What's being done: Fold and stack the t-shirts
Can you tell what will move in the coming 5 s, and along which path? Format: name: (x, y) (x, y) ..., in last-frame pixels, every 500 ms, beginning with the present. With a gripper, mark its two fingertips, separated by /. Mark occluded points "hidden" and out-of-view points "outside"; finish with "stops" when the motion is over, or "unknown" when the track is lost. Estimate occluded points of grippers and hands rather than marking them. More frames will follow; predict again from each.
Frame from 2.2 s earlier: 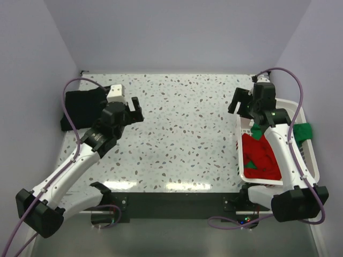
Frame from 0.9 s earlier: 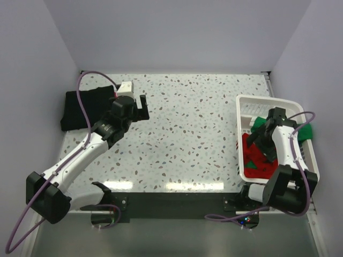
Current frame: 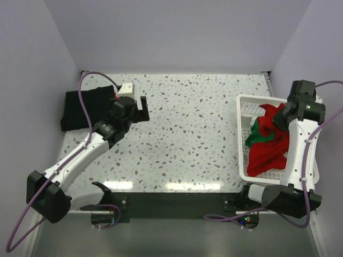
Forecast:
red t-shirt: (271, 142) (270, 146) (266, 152) (267, 147) (268, 139) (272, 85) (221, 88) (175, 109) (174, 122) stops
robot's left gripper: (127, 111)/(146, 110) (127, 111)/(146, 110) (125, 115)/(144, 113) (124, 115)/(144, 114) (125, 115)/(145, 113) (126, 113)/(145, 111) (126, 112)/(145, 111) (120, 114)/(140, 111) (139, 127)/(156, 128) (154, 130)/(166, 131) (161, 131)/(168, 132)
robot's right gripper: (277, 126)/(278, 127) (257, 142)/(265, 148) (257, 137)/(265, 143) (261, 135)/(266, 138) (277, 109)/(277, 109) (312, 22)/(312, 22) (235, 6)/(235, 6) (177, 68)/(191, 73) (184, 123)/(198, 127) stops

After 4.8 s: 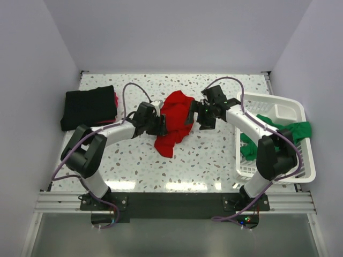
red t-shirt: (174, 122) (173, 121) (170, 117) (165, 116) (163, 117) (163, 117) (163, 117) (163, 116) (160, 91) (154, 80) (162, 90)
robot's left gripper: (159, 131)/(168, 132) (165, 129)/(166, 129) (152, 102)/(152, 102) (128, 89)/(128, 89) (126, 91)/(126, 91) (126, 91)/(126, 91) (126, 91)/(126, 91) (123, 91)/(123, 91) (100, 50)/(100, 50) (74, 42)/(74, 42) (74, 35)/(74, 35)
robot's right gripper: (185, 124)/(199, 128) (185, 125)/(199, 129) (183, 129)/(196, 132) (165, 145)/(174, 145) (169, 149)/(176, 149) (173, 152)/(175, 151) (173, 155)/(176, 154) (178, 153)/(178, 153) (215, 76)/(215, 76) (244, 65)/(244, 65) (259, 46)/(259, 46)

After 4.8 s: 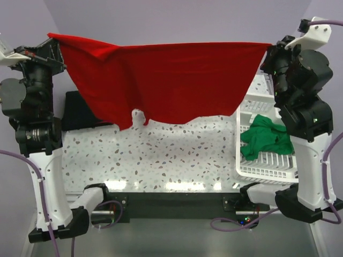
red t-shirt: (160, 79) (167, 111) (146, 71) (154, 95) (163, 117) (171, 131) (171, 132) (171, 132) (171, 127) (169, 118) (168, 115)
robot's left gripper: (55, 36)/(55, 36) (100, 48)/(100, 48) (78, 32)/(78, 32) (44, 28)/(44, 28) (107, 47)/(112, 46) (121, 74)/(134, 71) (134, 111)/(147, 108) (134, 120)/(147, 117) (136, 111)/(149, 109) (134, 97)/(147, 95) (136, 90)/(149, 89)
robot's right gripper: (270, 45)/(270, 45) (237, 59)/(237, 59) (253, 52)/(253, 52) (272, 52)/(272, 52) (238, 63)/(238, 63) (217, 74)/(234, 75) (195, 90)/(212, 88) (195, 126)/(211, 126) (194, 129)/(210, 129) (189, 120)/(205, 121) (187, 115)/(203, 117)

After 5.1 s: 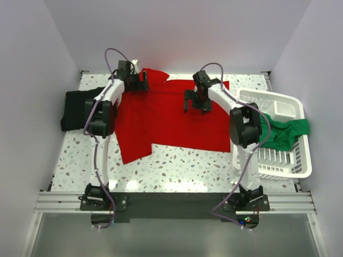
robot's left gripper: (137, 89)/(150, 88) (122, 87)/(137, 86) (117, 143)/(128, 140) (120, 158)/(128, 155) (122, 162)/(127, 160) (125, 159)/(125, 159) (113, 145)/(113, 145) (98, 142)/(98, 142) (99, 140)/(99, 140) (101, 139)/(101, 139) (102, 139)/(102, 139)
robot's right gripper: (186, 112)/(201, 114) (186, 107)/(202, 109) (190, 121)/(205, 122) (188, 120)/(203, 121) (188, 120)/(203, 122) (189, 122)/(204, 123) (192, 134)/(206, 135) (183, 140)/(198, 140) (194, 144)/(208, 143) (208, 160)/(217, 160) (208, 162)/(213, 162)

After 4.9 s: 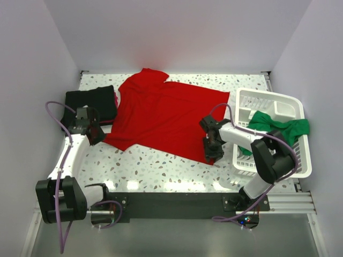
red t-shirt: (166, 116) (168, 118) (172, 122) (174, 125) (173, 123) (172, 123) (172, 122) (173, 119) (174, 115) stops
robot's left gripper: (102, 139)/(102, 139) (104, 140)/(104, 140) (113, 147)/(113, 147) (115, 150)/(115, 150) (119, 125)/(119, 125) (120, 126)/(120, 126) (120, 126)/(120, 126) (122, 110)/(122, 110) (127, 99)/(127, 99) (132, 91)/(132, 91) (132, 88)/(143, 88)
robot's right gripper: (208, 162)/(213, 162) (213, 165)/(213, 165) (219, 171)/(219, 171) (222, 174)/(222, 174) (219, 166)/(219, 166) (215, 164)/(215, 164) (214, 160)/(214, 160) (219, 161)/(219, 161) (222, 152)/(222, 152) (222, 146)/(222, 146) (216, 134)/(228, 137)

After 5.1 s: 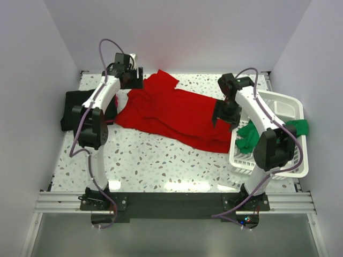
red t-shirt: (174, 114) (174, 114) (174, 114) (174, 114) (174, 114) (173, 116) (171, 122) (169, 124) (169, 125) (168, 127) (166, 130)
robot's left gripper: (132, 87)/(144, 87) (123, 110)/(134, 109) (117, 127)/(126, 125) (116, 126)/(125, 123) (120, 124)/(123, 124) (120, 132)/(120, 131) (114, 144)/(114, 144) (105, 150)/(115, 143) (125, 140)/(134, 135) (117, 149)/(124, 142) (103, 153)/(110, 145)
robot's right gripper: (215, 127)/(228, 131) (198, 127)/(209, 128) (192, 140)/(200, 140) (190, 141)/(199, 141) (193, 143)/(202, 142) (197, 145)/(206, 144) (199, 151)/(208, 150) (196, 145)/(207, 143) (194, 142)/(204, 140) (192, 148)/(203, 146) (185, 156)/(195, 153)

